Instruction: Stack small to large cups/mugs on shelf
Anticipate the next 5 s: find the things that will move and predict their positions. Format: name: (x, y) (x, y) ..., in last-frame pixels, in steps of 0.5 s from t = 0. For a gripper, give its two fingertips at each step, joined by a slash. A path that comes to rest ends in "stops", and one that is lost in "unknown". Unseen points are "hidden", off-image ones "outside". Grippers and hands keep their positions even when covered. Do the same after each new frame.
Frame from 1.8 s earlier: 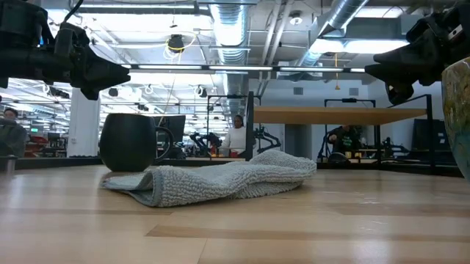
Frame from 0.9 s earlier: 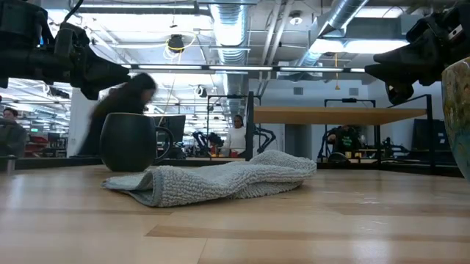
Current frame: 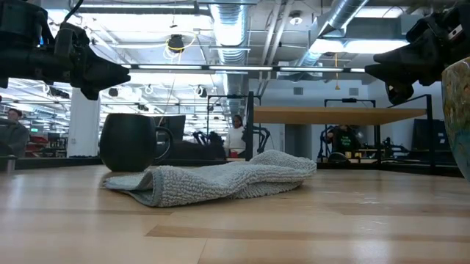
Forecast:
robot's right gripper: (374, 60)/(366, 70) (374, 60)/(366, 70) (380, 17)/(370, 31) outside outside/(398, 7) outside/(464, 24) outside outside/(466, 36) (442, 33)/(433, 43) (459, 23)/(439, 43) (447, 25)/(423, 51)

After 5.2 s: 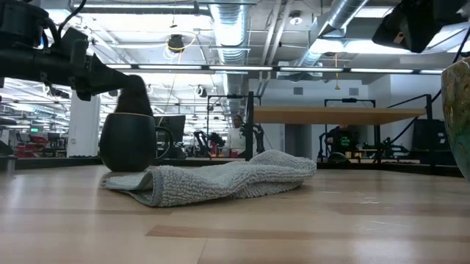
teal and ochre glazed mug: (459, 117) (459, 117) (459, 117) (459, 117) (459, 117) (459, 117) (460, 116) (462, 113) (455, 103) (446, 82) (403, 48)
robot's right gripper: (445, 23)/(418, 52) (419, 18)/(399, 48) (447, 22)/(418, 52) (462, 37)/(425, 58) (459, 59)/(427, 74) (458, 75)/(432, 85) outside/(455, 125) outside (466, 123)/(460, 124) (449, 107)/(444, 109) (374, 45)/(372, 48)

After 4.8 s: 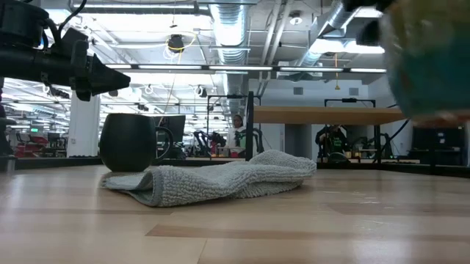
teal and ochre glazed mug: (432, 57) (360, 35) (318, 28) (300, 42) (291, 62) (286, 80) (286, 84) (285, 84) (285, 84) stops
robot's left gripper: (129, 85)/(130, 81) (129, 85)/(130, 81) (129, 85)/(130, 81) (129, 87)/(130, 84) (130, 95)/(131, 92) stops
robot's right gripper: (409, 69)/(406, 71) (336, 32)/(335, 34) (311, 34)/(311, 35) (293, 49)/(293, 50) (289, 61)/(289, 62) (286, 85)/(286, 85) (287, 86)/(287, 87) (286, 87)/(287, 87) (286, 86)/(286, 87) stops

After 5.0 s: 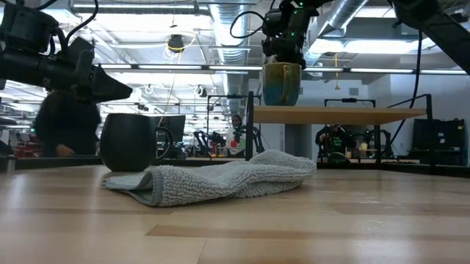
robot's right gripper: (283, 85)/(284, 87) (282, 85)/(283, 87) (282, 85)/(284, 87) (281, 85)/(284, 87) (281, 84)/(284, 87) (283, 82)/(286, 84) (284, 65)/(287, 67) outside/(289, 6) outside (243, 7)/(248, 20) (236, 111)/(238, 109)

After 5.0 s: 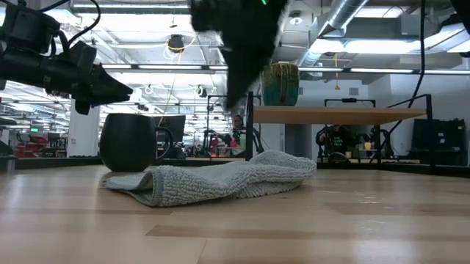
robot's left gripper: (129, 98)/(131, 93) (130, 99)/(132, 94) (130, 100)/(132, 95) (129, 101)/(132, 95) (131, 97)/(131, 94) (131, 92)/(133, 88) (136, 99)/(139, 95) (135, 120)/(139, 118) (126, 133)/(128, 131) stops
robot's right gripper: (236, 111)/(238, 109) (270, 88)/(269, 96) (335, 83)/(323, 92) (363, 76)/(348, 87) (362, 70)/(348, 84) (362, 68)/(348, 82) (362, 70)/(348, 83) (363, 74)/(349, 87) (363, 77)/(349, 89) stops

